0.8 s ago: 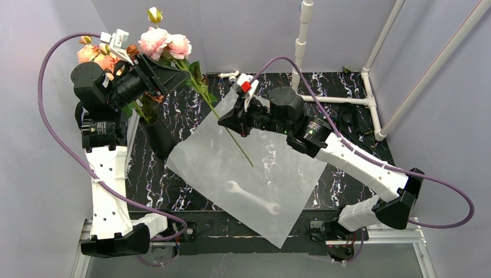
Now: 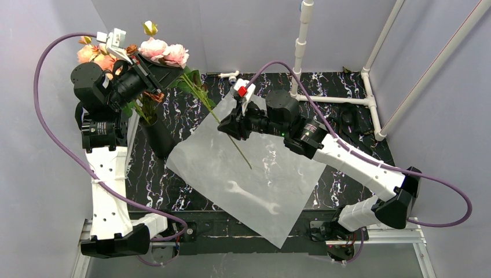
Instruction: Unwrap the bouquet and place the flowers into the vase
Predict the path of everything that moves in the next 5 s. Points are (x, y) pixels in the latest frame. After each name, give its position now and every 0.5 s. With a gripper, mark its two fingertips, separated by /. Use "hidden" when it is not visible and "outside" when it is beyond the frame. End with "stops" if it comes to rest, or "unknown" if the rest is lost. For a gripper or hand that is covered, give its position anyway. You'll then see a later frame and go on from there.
pink rose stem with bud: (186, 80) (154, 66) (113, 62) (116, 61) (126, 67) (135, 77) (140, 84) (142, 85) (145, 83) (148, 81) (149, 81)
left gripper: (184, 69)/(182, 73) (156, 62)/(153, 66) (118, 71)/(113, 72) (119, 69)/(114, 69) (127, 71)/(121, 71) (134, 79)/(128, 79) (138, 77)/(129, 78) (138, 67)/(123, 68) (154, 86)/(138, 79) (171, 106)/(154, 90) (180, 117)/(163, 102)
right gripper: (218, 127)/(220, 130) (214, 138)/(234, 149) (212, 140)/(231, 150) (211, 139)/(230, 150) (211, 138)/(231, 150) (214, 140)/(232, 151) (221, 138)/(238, 148) (231, 130)/(244, 140) (238, 124)/(251, 135) (245, 119)/(258, 130) (257, 125)/(269, 136)

